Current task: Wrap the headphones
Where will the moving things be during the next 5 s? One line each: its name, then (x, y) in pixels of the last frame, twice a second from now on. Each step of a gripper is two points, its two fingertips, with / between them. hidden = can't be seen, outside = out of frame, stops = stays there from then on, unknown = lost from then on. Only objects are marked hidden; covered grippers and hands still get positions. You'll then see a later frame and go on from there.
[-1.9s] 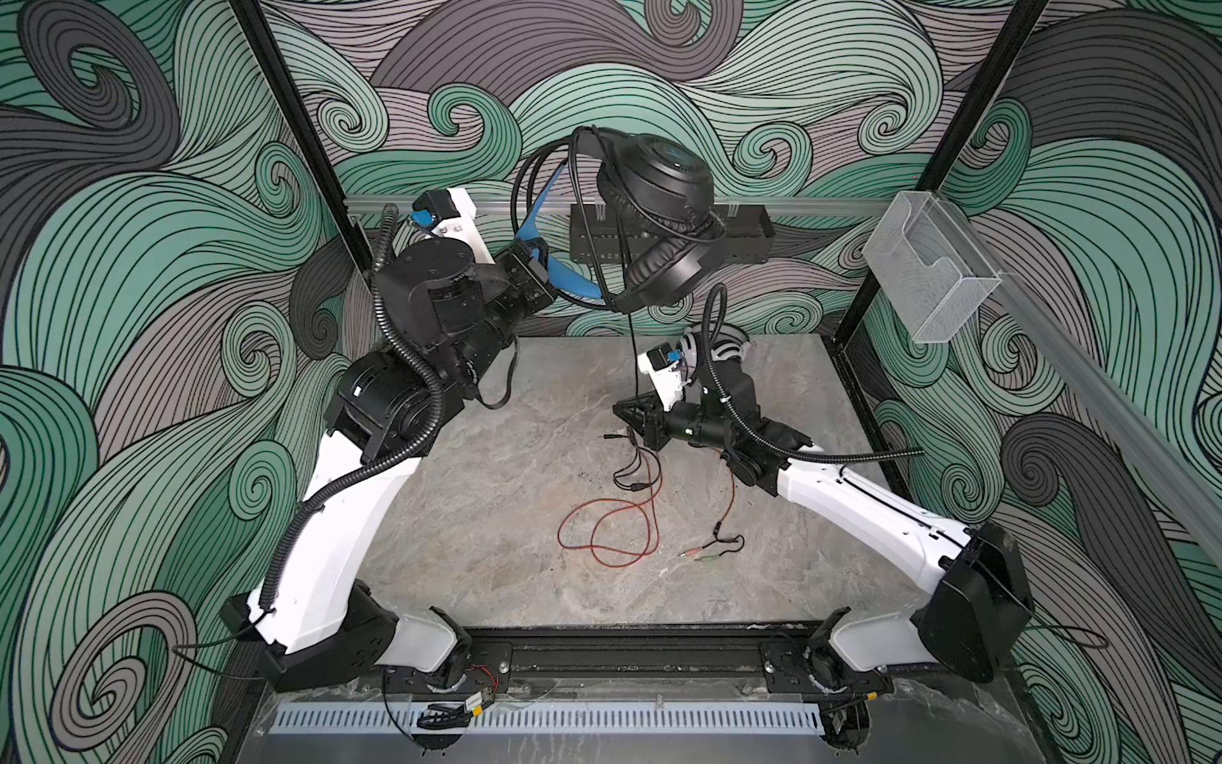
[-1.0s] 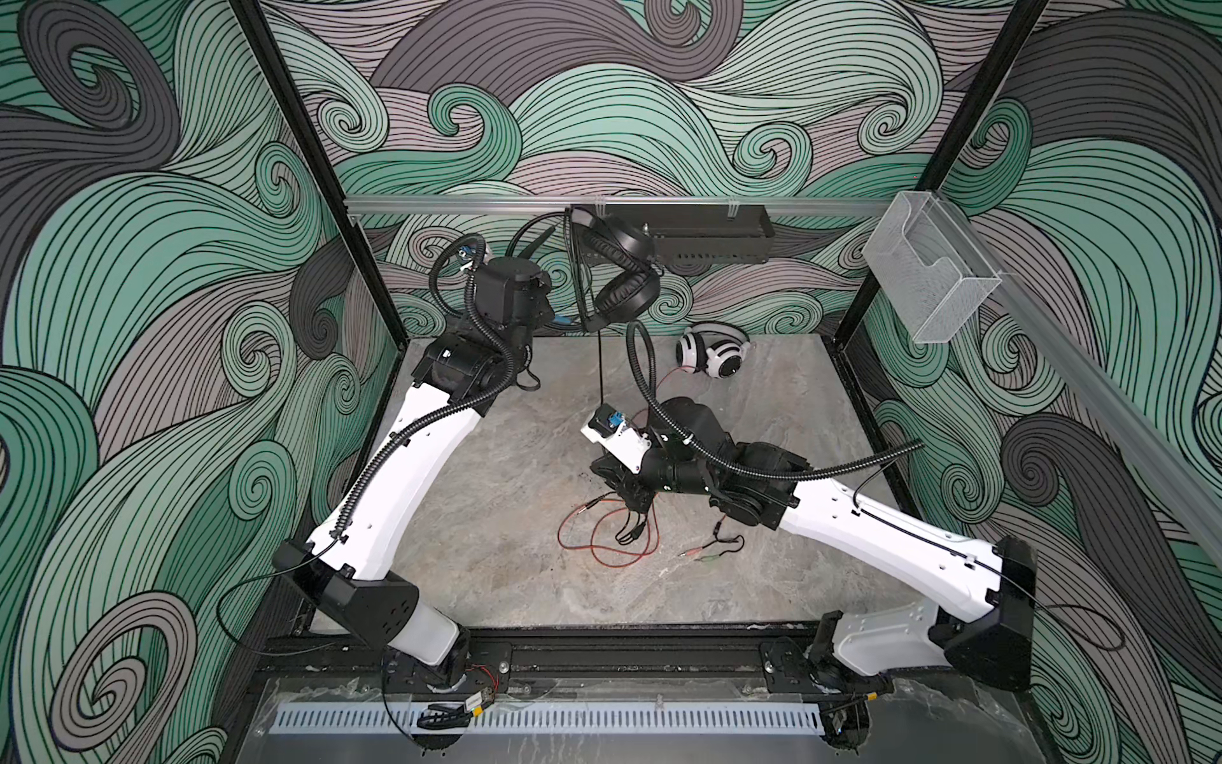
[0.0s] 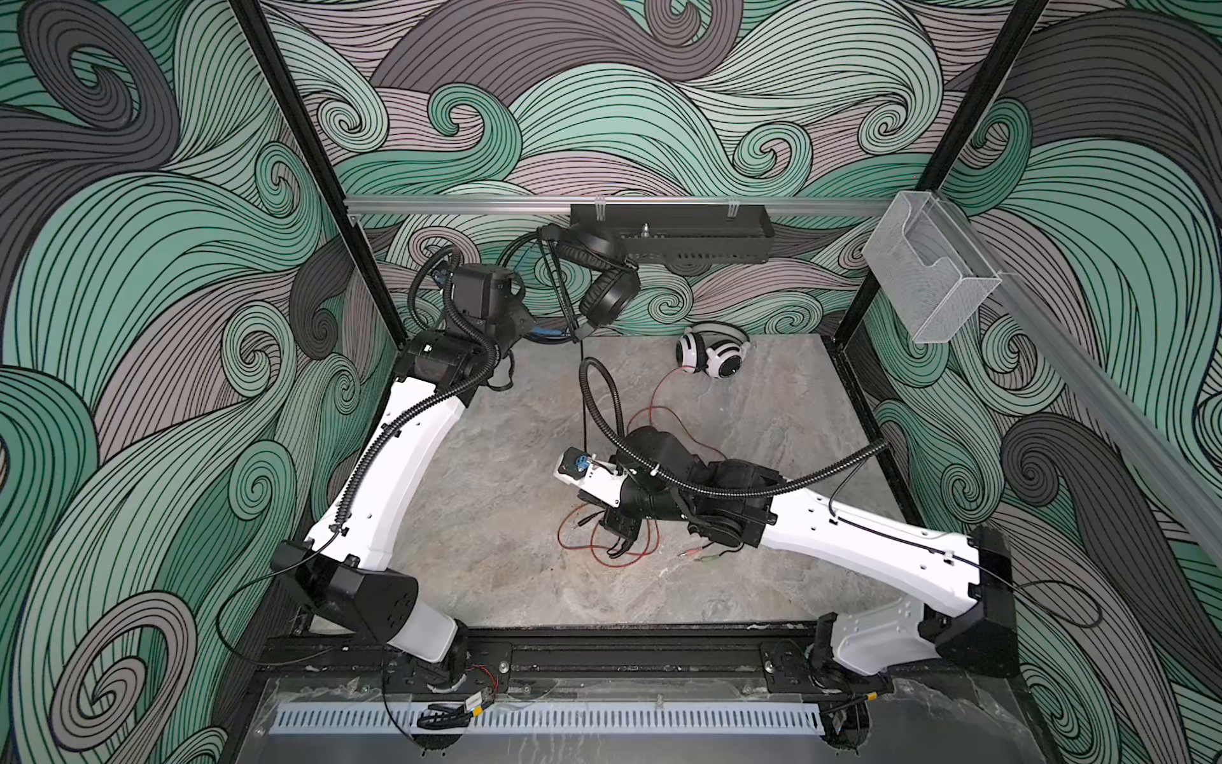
black and blue headphones: (575, 283) (589, 343) (586, 405) (600, 464) (598, 460) (601, 466) (608, 466) (615, 466) (622, 446) (629, 427) (636, 407)
robot's left gripper: (507, 314)/(508, 313) (510, 341)/(512, 340) (506, 367)/(508, 368) (545, 411)/(547, 412) (542, 428)/(544, 428) (541, 422)/(543, 423) (550, 427)/(551, 428) (557, 405)/(558, 406) (568, 390)/(570, 391) (572, 383)/(574, 383) (565, 380)/(567, 380)
robot's right gripper: (580, 498)/(580, 497) (587, 466)/(588, 464) (622, 414)/(622, 410) (642, 384)/(642, 382) (609, 389)/(609, 388) (644, 377)/(644, 375) (673, 388)/(677, 383) (646, 423)/(649, 418) (638, 411)/(641, 408) (633, 424)/(635, 422) (637, 436)/(640, 433)

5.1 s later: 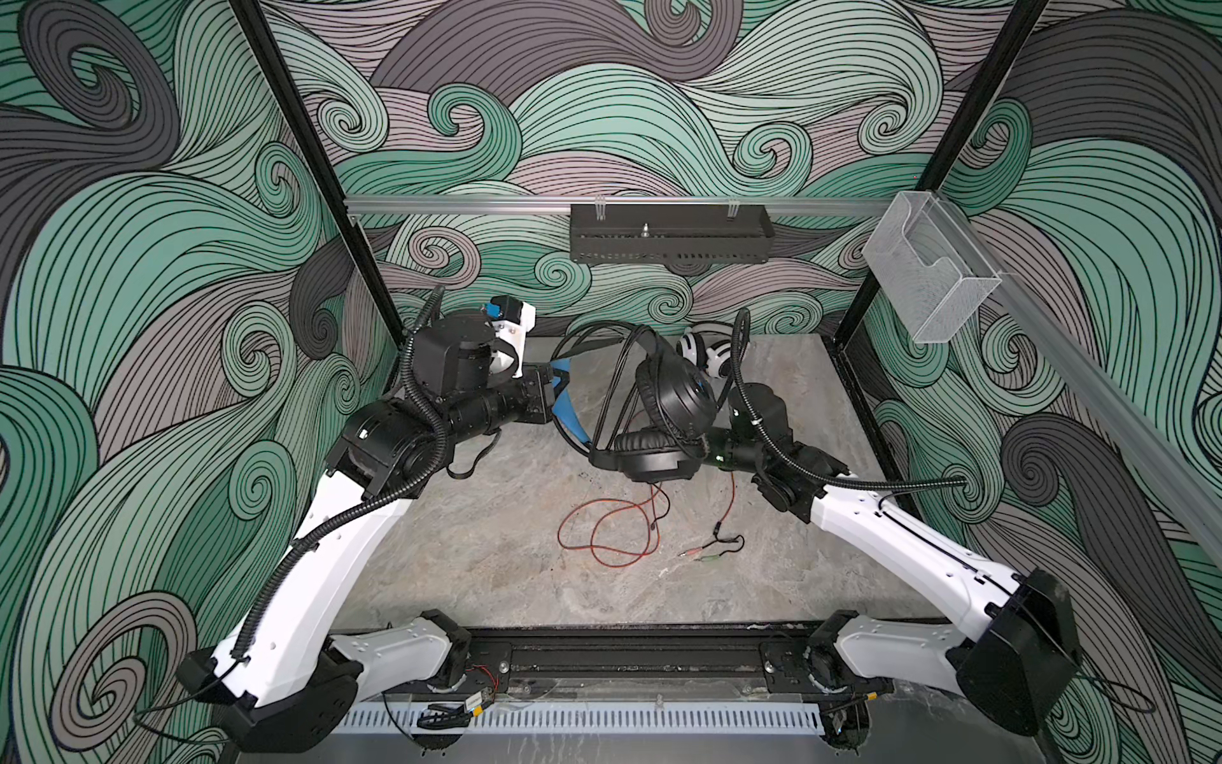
black and blue headphones: (636, 401) (633, 401) (630, 401) (629, 399) (635, 380) (645, 346) (649, 347) (651, 347) (651, 346) (654, 344) (657, 337)
robot's left gripper: (564, 376)/(566, 377) (558, 389)/(560, 389) (557, 391)/(558, 391) (555, 386)/(557, 386) (566, 374)/(568, 374) (575, 334)/(577, 334) (582, 330)/(583, 330) (585, 333)/(586, 333) (586, 334)/(588, 334) (591, 334)/(593, 334) (597, 327)/(598, 327)
robot's right gripper: (639, 436)/(642, 433) (647, 443)/(649, 440) (642, 456)/(645, 453) (644, 467)/(646, 464) (641, 474)/(644, 468) (637, 488)/(640, 482) (682, 484)/(700, 456) (660, 448)/(680, 423) (642, 416)/(663, 394) (630, 408)/(643, 391) (622, 411)/(636, 394)

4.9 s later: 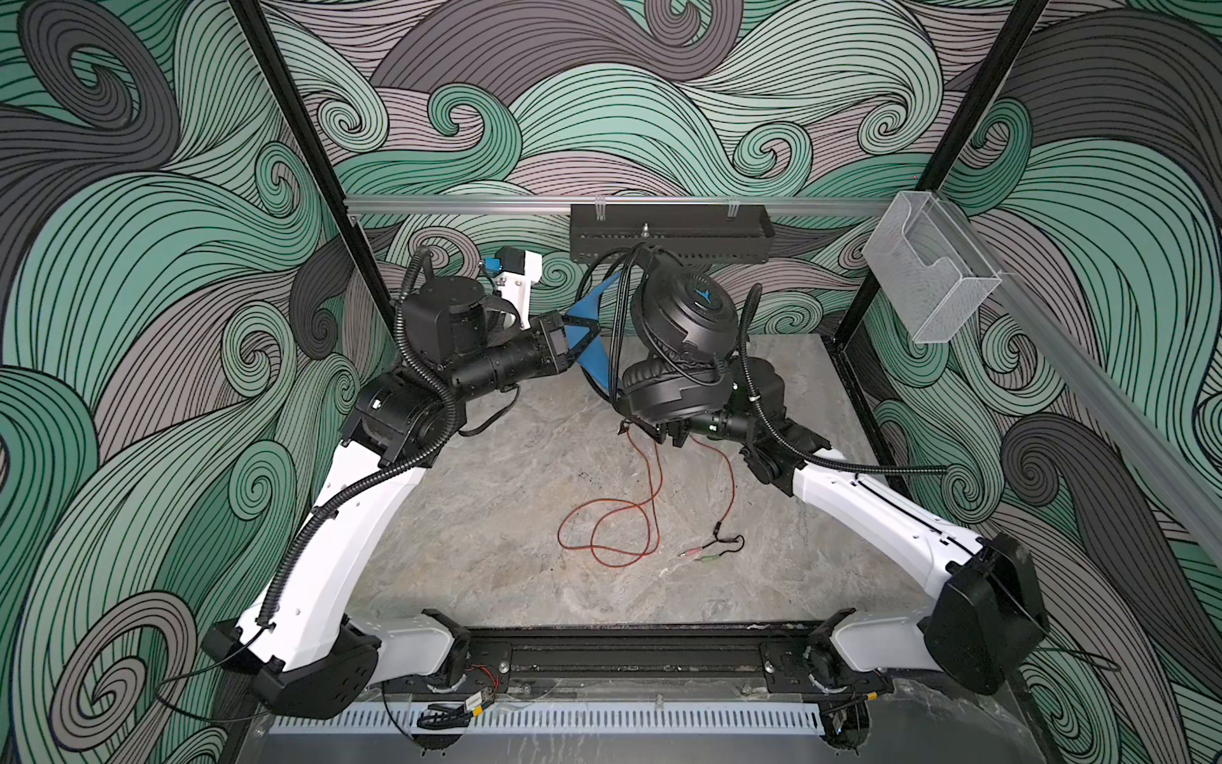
black and blue headphones: (657, 338) (659, 334) (663, 334) (664, 329) (666, 330) (666, 330) (659, 311) (636, 277) (622, 295) (624, 388) (622, 487)
robot's left gripper: (597, 328)/(598, 327) (598, 327)/(599, 326) (602, 327)/(603, 326) (603, 323)/(605, 322) (606, 324)/(607, 324) (606, 324)/(607, 324) (598, 312)/(600, 312) (566, 294)/(568, 293) (547, 310)/(549, 309) (558, 382)/(560, 382) (567, 436)/(569, 437)
robot's right gripper: (623, 410)/(636, 392) (638, 435)/(653, 412) (646, 449)/(664, 423) (638, 424)/(662, 407) (626, 421)/(647, 408) (617, 416)/(628, 408) (634, 433)/(635, 433) (645, 457)/(646, 457) (635, 491)/(635, 490) (626, 477)/(626, 475) (642, 452)/(643, 450)

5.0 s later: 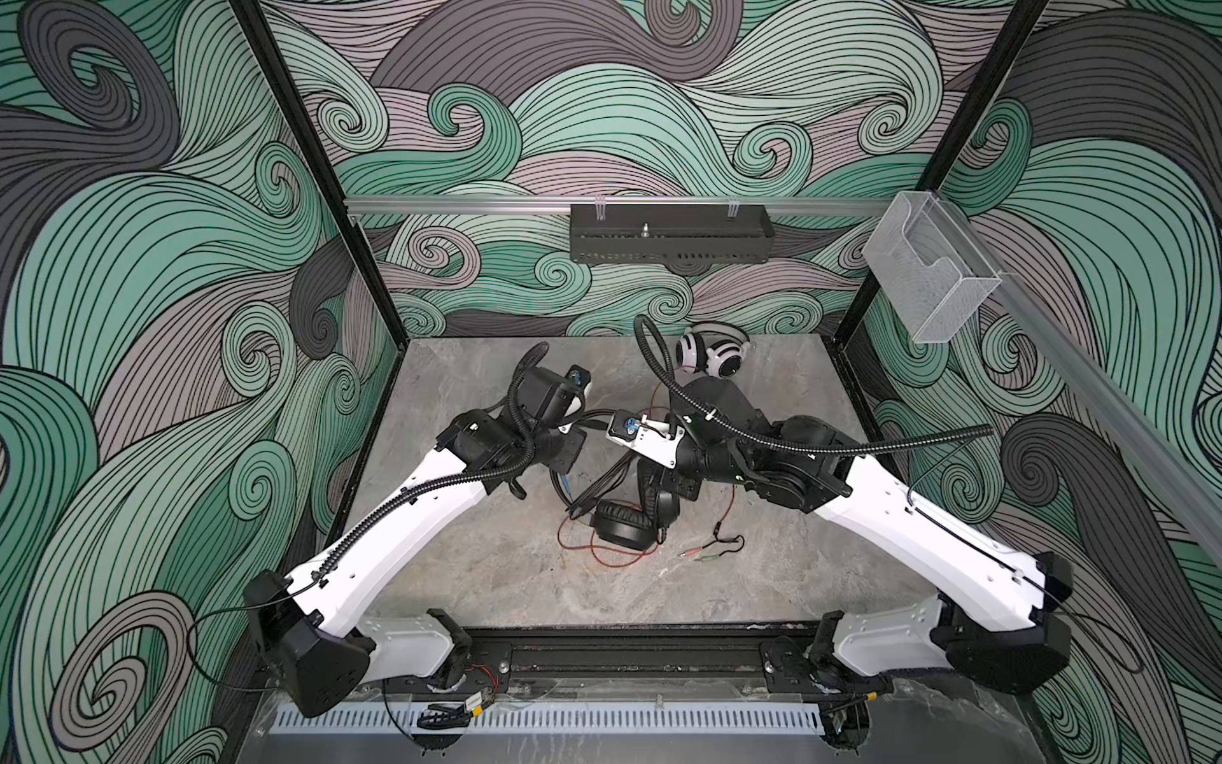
black and blue headphones: (622, 487) (628, 499) (632, 502) (636, 500) (633, 503) (625, 513) (620, 519) (617, 518) (608, 482) (591, 408) (571, 381)
robot's left gripper: (567, 436)/(569, 437) (574, 448)/(576, 449) (578, 452)/(580, 453) (580, 451)/(581, 452) (580, 448)/(582, 449) (574, 460)/(576, 461) (572, 462)/(574, 464) (567, 464)/(568, 465) (554, 458)/(556, 459) (539, 406)/(540, 406) (523, 387)/(525, 387)
robot's right gripper: (642, 452)/(643, 450) (664, 444)/(664, 442) (669, 435)/(669, 434) (682, 435)/(682, 434) (680, 448)/(681, 446) (675, 460)/(677, 454) (669, 471)/(676, 458) (676, 474)/(694, 451) (700, 446)/(741, 422) (708, 452)/(750, 428) (706, 456)/(748, 431)

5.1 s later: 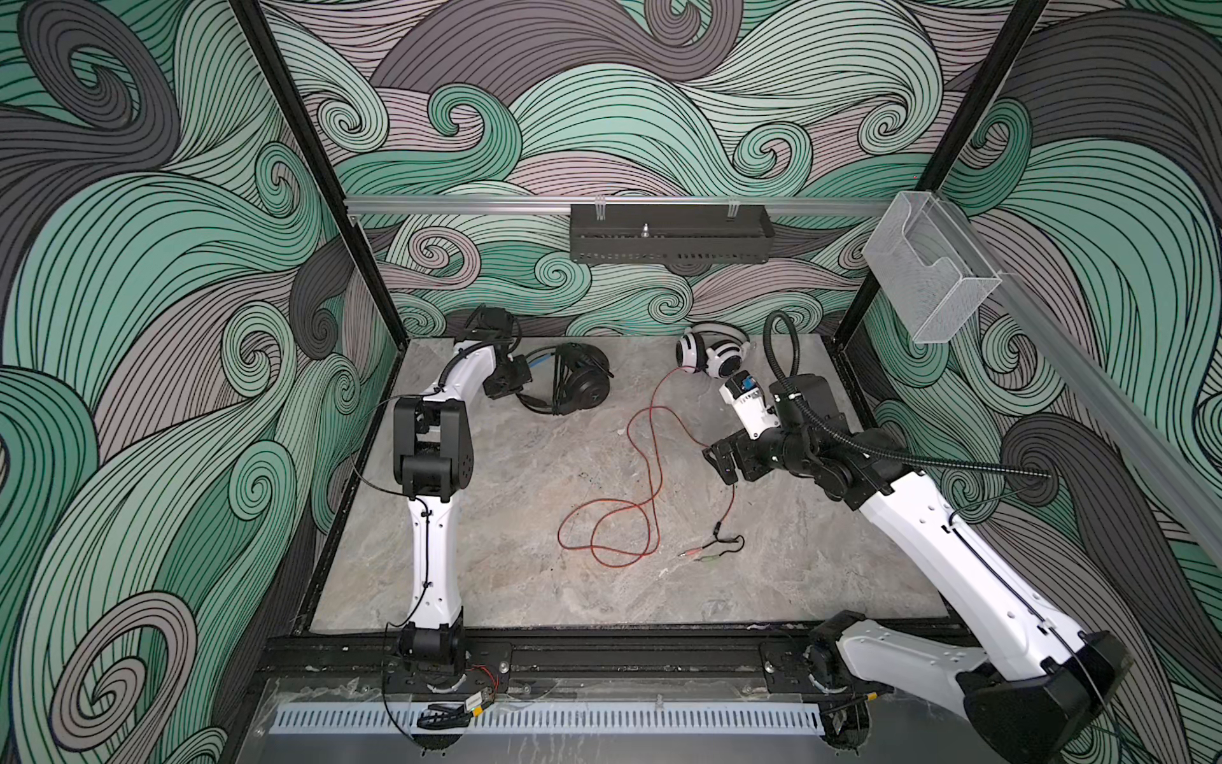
white headphones with red cable: (712, 351) (712, 351) (712, 351) (712, 351) (712, 351) (712, 351) (712, 351) (712, 351) (711, 353) (706, 364) (694, 400)
robot's left gripper: (520, 390)/(521, 389) (519, 397)/(523, 396) (513, 411)/(532, 403) (498, 407)/(528, 395) (553, 447)/(587, 441) (558, 443)/(592, 437) (563, 446)/(595, 440) (562, 448)/(595, 442) (559, 449)/(591, 442) (566, 446)/(597, 438) (571, 449)/(600, 441)
robot's right gripper: (705, 453)/(748, 429) (705, 448)/(748, 423) (706, 439)/(749, 413) (698, 427)/(741, 402) (693, 418)/(734, 410) (684, 418)/(723, 418) (668, 379)/(703, 385) (651, 381)/(682, 391) (652, 377)/(666, 382) (667, 397)/(667, 398) (703, 449)/(704, 449)

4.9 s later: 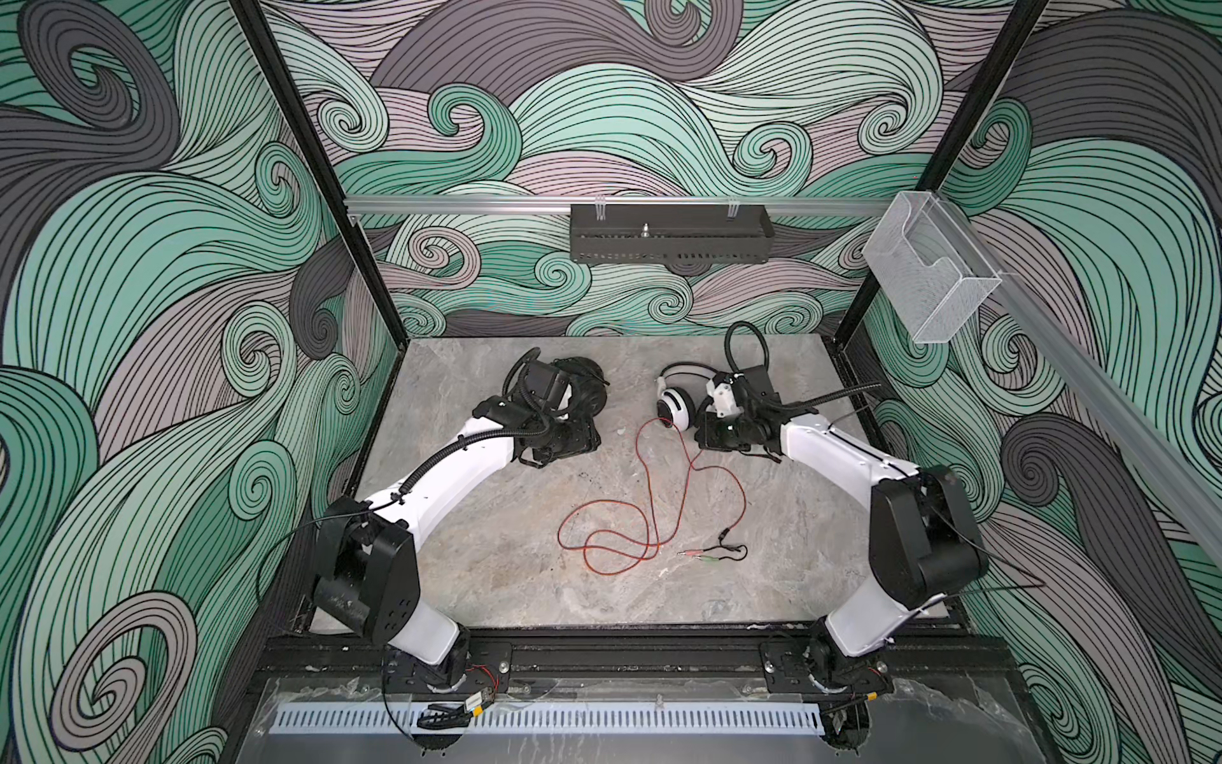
white headphones with red cable: (695, 397) (689, 413) (689, 413) (689, 413) (686, 412) (689, 411) (691, 399) (668, 403) (655, 430) (642, 446) (636, 450)
robot's left gripper: (571, 449)/(600, 441) (575, 446)/(605, 440) (587, 432)/(620, 427) (589, 432)/(621, 428) (587, 439)/(619, 435) (585, 439)/(617, 436) (578, 415)/(612, 418) (559, 357)/(600, 364) (561, 380)/(601, 388) (562, 416)/(589, 422) (573, 427)/(578, 428)
robot's right gripper: (696, 437)/(697, 437) (736, 467)/(744, 469) (726, 396)/(768, 404) (699, 384)/(736, 392) (697, 393)/(725, 394) (708, 394)/(714, 393) (707, 367)/(713, 366) (674, 356)/(680, 353) (640, 388)/(645, 382) (628, 396)/(634, 389) (619, 398)/(624, 391)

